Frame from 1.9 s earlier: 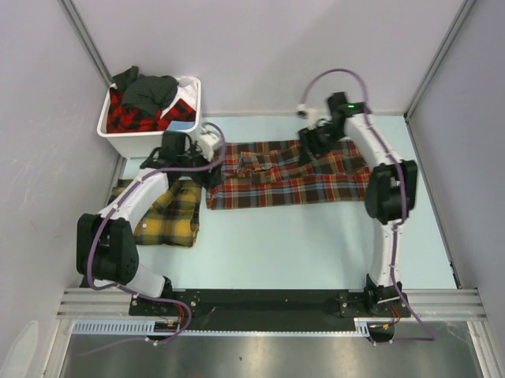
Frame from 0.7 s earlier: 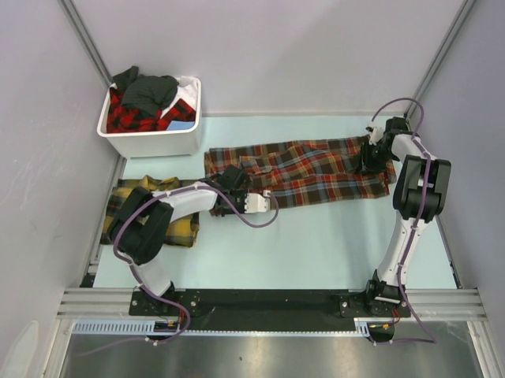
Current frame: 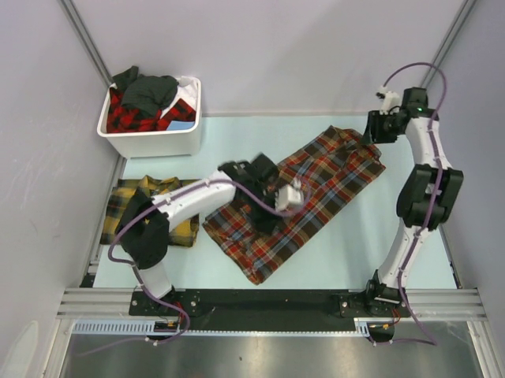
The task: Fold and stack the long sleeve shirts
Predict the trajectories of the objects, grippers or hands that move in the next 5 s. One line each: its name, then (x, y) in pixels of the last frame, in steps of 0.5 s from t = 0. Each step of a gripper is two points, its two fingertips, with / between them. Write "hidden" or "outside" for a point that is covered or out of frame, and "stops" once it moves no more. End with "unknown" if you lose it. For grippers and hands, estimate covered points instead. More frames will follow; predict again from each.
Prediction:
red and brown plaid shirt: (292, 202) (292, 202) (290, 202) (288, 202) (287, 202) (287, 202) (287, 202) (287, 202) (287, 202) (287, 188) (288, 172)
robot's left gripper: (272, 223)/(272, 235) (231, 186)/(237, 191) (233, 205)/(234, 205) (239, 241)/(239, 241) (239, 235)/(245, 236) (245, 170)/(252, 196) (242, 253)/(232, 277) (251, 258)/(240, 276) (247, 270)/(247, 270) (254, 236)/(254, 236) (263, 172)/(263, 172)
robot's right gripper: (361, 143)/(370, 143) (368, 185)/(375, 189) (360, 172)/(360, 172) (331, 144)/(331, 144) (323, 136)/(335, 136) (335, 125)/(353, 108) (331, 267)/(325, 243) (329, 279)/(321, 265) (320, 265)/(320, 265) (312, 233)/(312, 233) (311, 174)/(311, 174)

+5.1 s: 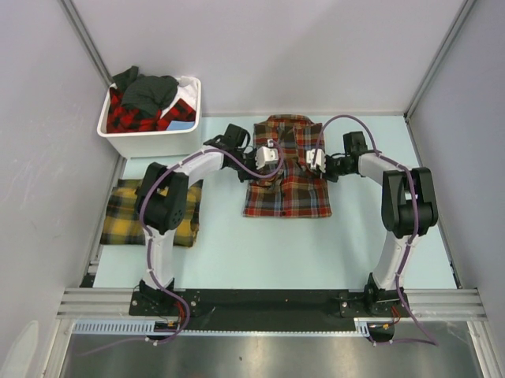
robot's left gripper: (260, 179)/(260, 179) (242, 161)/(250, 172) (273, 202)/(279, 206) (268, 210)/(274, 206) (266, 192)/(268, 191) (269, 176)/(271, 175) (273, 150)/(278, 149) (274, 194)/(282, 192) (273, 220)/(281, 214) (273, 184)/(279, 181) (273, 167)/(282, 161)
robot's right gripper: (312, 176)/(312, 176) (322, 174)/(329, 153) (291, 197)/(297, 195) (303, 194)/(306, 200) (290, 192)/(291, 193) (289, 197)/(290, 197) (288, 193)/(290, 194) (289, 192)/(297, 196) (295, 206)/(299, 216) (293, 177)/(298, 186) (286, 160)/(290, 171)

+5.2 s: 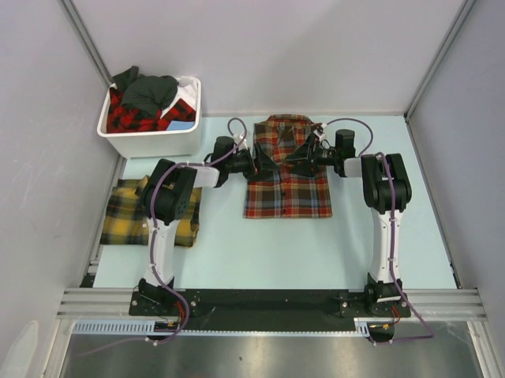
red and brown plaid shirt: (288, 168) (288, 168) (288, 168) (288, 168) (288, 168) (287, 173) (285, 192) (285, 194) (286, 187) (285, 186) (282, 179)
robot's left gripper: (269, 176)/(279, 167) (258, 174)/(270, 169) (254, 194)/(261, 213) (255, 214)/(254, 226) (256, 214)/(255, 219) (256, 217)/(256, 217) (255, 240)/(255, 240) (250, 200)/(250, 200) (254, 184)/(254, 184) (252, 175)/(252, 175) (252, 151)/(252, 151)
robot's right gripper: (286, 159)/(291, 171) (302, 157)/(307, 168) (319, 197)/(328, 200) (317, 229)/(319, 219) (317, 219)/(318, 215) (321, 215)/(321, 215) (331, 234)/(331, 234) (321, 202)/(321, 202) (312, 180)/(312, 180) (311, 175)/(311, 175) (307, 153)/(307, 153)

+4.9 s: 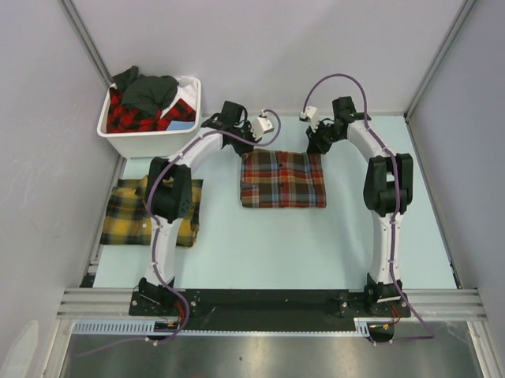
red and brown plaid shirt: (282, 180) (282, 177) (282, 180) (282, 180) (282, 180) (282, 180) (282, 180) (282, 180) (284, 187) (286, 198) (283, 195)
robot's left gripper: (252, 151)/(252, 151) (251, 156)/(251, 156) (231, 148)/(247, 160) (272, 200)/(281, 196) (254, 205)/(262, 199) (264, 159)/(274, 157) (240, 169)/(253, 167) (235, 201)/(245, 198) (250, 212)/(250, 212) (251, 236)/(255, 238) (241, 176)/(251, 175)
robot's right gripper: (307, 152)/(307, 152) (305, 155)/(305, 155) (307, 147)/(322, 135) (286, 184)/(293, 186) (308, 178)/(313, 190) (286, 152)/(292, 160) (308, 154)/(315, 162) (318, 192)/(326, 198) (319, 202)/(319, 202) (320, 182)/(322, 182) (316, 167)/(326, 163)

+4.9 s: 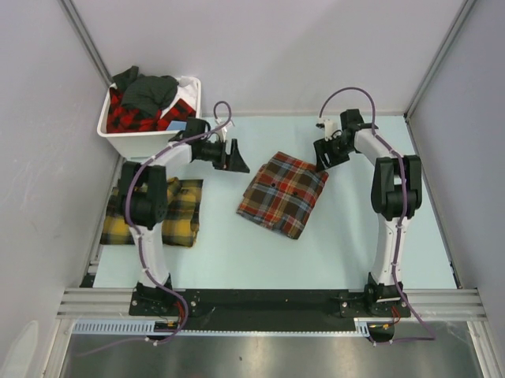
red and brown plaid shirt: (283, 195) (283, 195) (283, 195) (283, 195) (269, 175) (257, 155) (277, 188) (278, 193) (278, 193) (294, 190) (295, 191)
robot's left gripper: (239, 171)/(249, 171) (249, 178)/(256, 175) (259, 183)/(265, 179) (266, 180)/(266, 180) (258, 154)/(258, 154) (248, 124)/(248, 124) (292, 208)/(292, 208) (297, 200)/(307, 213) (242, 171)/(255, 179) (243, 188)/(253, 192) (261, 201)/(261, 201)
robot's right gripper: (317, 171)/(328, 166) (302, 182)/(308, 181) (305, 186)/(311, 185) (307, 184)/(313, 184) (328, 178)/(335, 179) (329, 181)/(335, 186) (333, 193)/(338, 212) (325, 199)/(329, 219) (297, 199)/(299, 208) (321, 199)/(321, 199) (323, 195)/(323, 195)

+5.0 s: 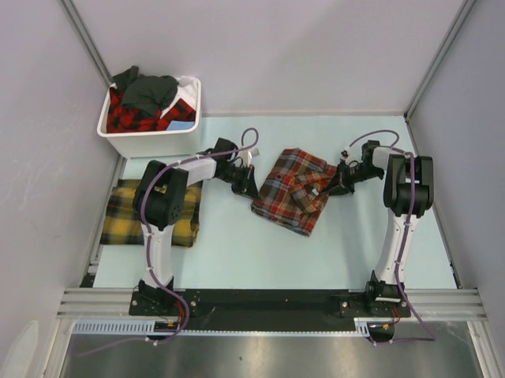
red and brown plaid shirt: (295, 191) (279, 205) (272, 214) (270, 217) (270, 217) (273, 215) (279, 209) (285, 204) (289, 201) stops
robot's left gripper: (261, 201)/(261, 201) (257, 246)/(263, 248) (222, 194)/(232, 195) (231, 203)/(239, 206) (230, 202)/(240, 205) (225, 200)/(236, 201) (226, 215)/(235, 215) (228, 211)/(237, 211) (221, 211)/(231, 208) stops
robot's right gripper: (323, 195)/(323, 195) (290, 187)/(290, 187) (276, 197)/(276, 186) (313, 190)/(323, 192) (299, 227)/(310, 237) (309, 228)/(309, 228) (320, 182)/(327, 181) (306, 190)/(308, 189) (290, 215)/(295, 216) (271, 206)/(273, 205) (267, 211)/(272, 206)

